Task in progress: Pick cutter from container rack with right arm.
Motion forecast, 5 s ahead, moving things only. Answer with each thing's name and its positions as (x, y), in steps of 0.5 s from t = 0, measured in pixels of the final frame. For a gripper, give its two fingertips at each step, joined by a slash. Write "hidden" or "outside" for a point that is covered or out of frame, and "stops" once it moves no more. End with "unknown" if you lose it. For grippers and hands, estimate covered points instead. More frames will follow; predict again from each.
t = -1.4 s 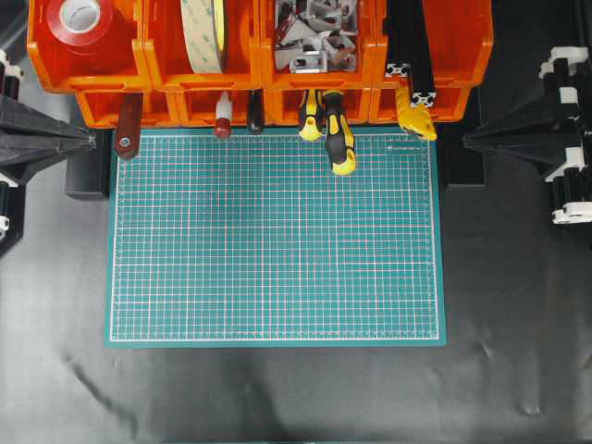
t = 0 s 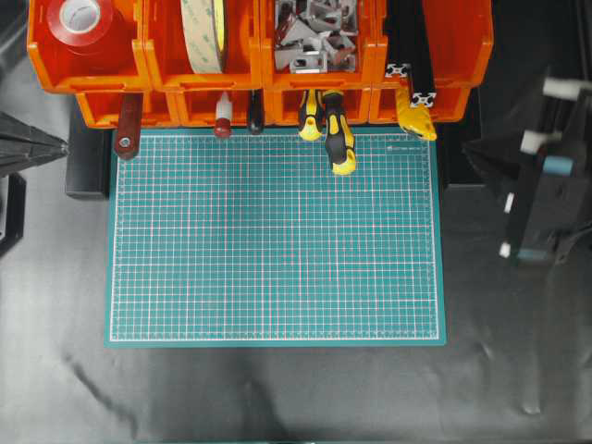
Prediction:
yellow utility cutter: (412, 105) (412, 105) (412, 105) (410, 108) (408, 111) (407, 116) (402, 135) (384, 177) (336, 239) (271, 262) (259, 235)
robot's left gripper: (70, 144)/(69, 152) (70, 146)/(69, 155) (70, 150)/(68, 159) (69, 157)/(67, 166) (69, 158)/(67, 166) (65, 157)/(63, 165) (55, 154)/(53, 162) (54, 153)/(52, 161) (44, 153)/(42, 161) (36, 152)/(34, 160) (36, 152)/(34, 160)
robot's right gripper: (460, 179)/(462, 168) (435, 202)/(446, 150) (410, 188)/(420, 130) (402, 181)/(411, 126) (402, 164)/(408, 138) (405, 169)/(412, 145) (396, 196)/(402, 176) (388, 241)/(393, 219) (327, 334)/(326, 312) (280, 313)/(275, 294) (269, 279)/(263, 262)

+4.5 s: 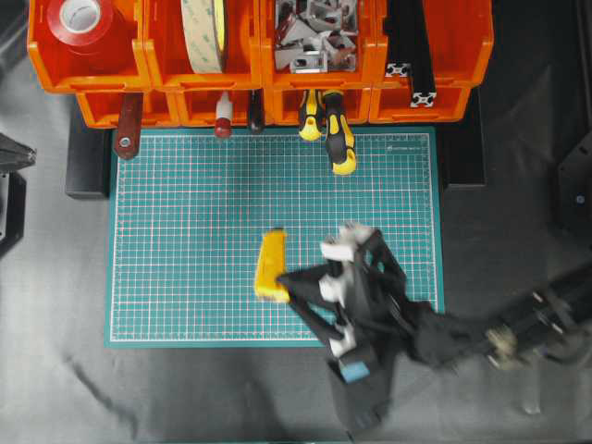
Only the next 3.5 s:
yellow utility cutter: (272, 265) (258, 235) (270, 229) (259, 265) stops
robot's right gripper: (282, 320)/(276, 302) (268, 281)/(262, 264) (292, 287)/(285, 271) (309, 316)/(296, 288) (330, 321)/(314, 277) (355, 295)/(347, 244) (399, 278)/(398, 219) (429, 264)/(427, 202)

